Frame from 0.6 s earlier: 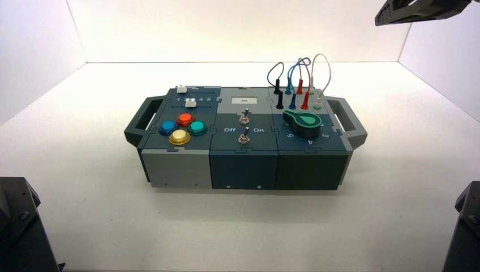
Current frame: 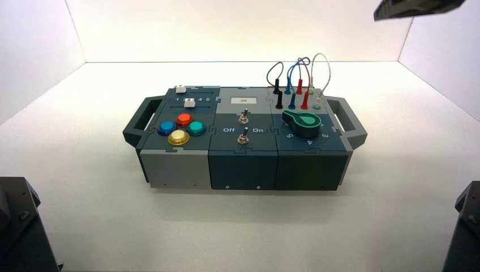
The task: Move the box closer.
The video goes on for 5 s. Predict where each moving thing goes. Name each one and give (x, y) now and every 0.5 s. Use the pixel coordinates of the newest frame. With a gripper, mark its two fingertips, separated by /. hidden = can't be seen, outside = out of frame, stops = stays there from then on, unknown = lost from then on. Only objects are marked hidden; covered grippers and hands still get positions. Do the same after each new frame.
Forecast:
grey control box with buttons and wires: (245, 137) (245, 137) (245, 137) (245, 137) (245, 137) (245, 139) (245, 142) (246, 148) (247, 157) (248, 162) (248, 166)
robot's left gripper: outside (148, 38)/(148, 38) (177, 53)/(178, 53) (199, 66)/(199, 66) (201, 81)/(201, 81) (203, 91)/(203, 91) (201, 94)/(201, 94) (201, 106)/(201, 106) (198, 110)/(198, 110) (198, 110)/(198, 110) (195, 112)/(195, 112)
robot's right gripper: (391, 11)/(391, 11) (331, 22)/(331, 22) (288, 62)/(289, 62) (288, 79)/(288, 79) (288, 88)/(289, 88) (288, 90)/(288, 90) (289, 92)/(289, 92) (292, 103)/(292, 103) (294, 108)/(294, 108) (298, 111)/(299, 111) (297, 112)/(297, 112)

